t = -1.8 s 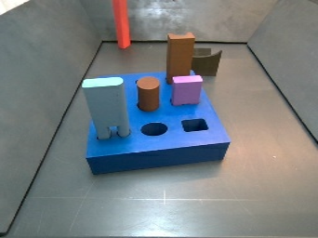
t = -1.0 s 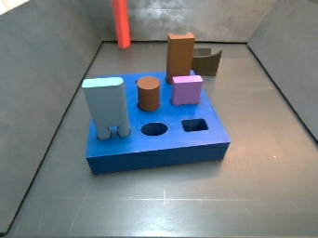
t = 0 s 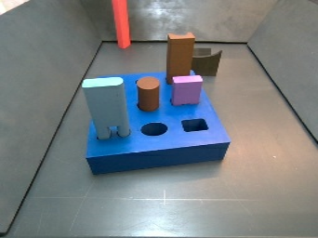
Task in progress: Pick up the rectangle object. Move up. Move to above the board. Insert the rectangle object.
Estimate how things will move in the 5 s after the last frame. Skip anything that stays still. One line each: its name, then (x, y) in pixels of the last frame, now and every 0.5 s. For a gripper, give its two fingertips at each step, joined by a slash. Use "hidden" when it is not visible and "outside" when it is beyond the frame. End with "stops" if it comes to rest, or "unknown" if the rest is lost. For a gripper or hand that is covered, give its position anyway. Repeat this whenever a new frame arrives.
red rectangular peg: (121, 21) (121, 21) (121, 21) (122, 21) (124, 20) (125, 19) (126, 18) (125, 9) (125, 2) stops
gripper: outside outside (138, 6)/(115, 4) (137, 11)/(116, 8) (130, 14)/(121, 12) (130, 11)/(120, 9) (131, 10)/(121, 9) outside outside outside outside

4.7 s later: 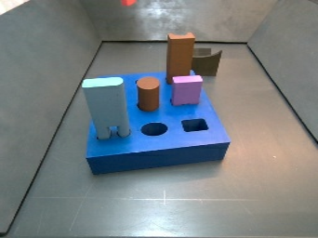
red rectangular peg: (127, 0) (126, 0) (126, 0) (133, 0) (148, 0) (160, 4) (175, 13) (187, 21) (195, 30) (194, 43) (195, 61)
gripper: outside outside outside outside outside outside outside outside outside (207, 22)/(191, 16) (202, 50)/(194, 41)

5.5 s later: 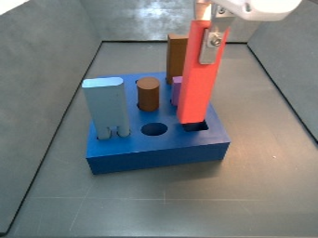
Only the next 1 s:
red rectangular peg: (201, 73) (207, 82) (204, 83)
gripper: (209, 63)/(199, 52) (214, 74)/(207, 62) (211, 75)/(204, 63)

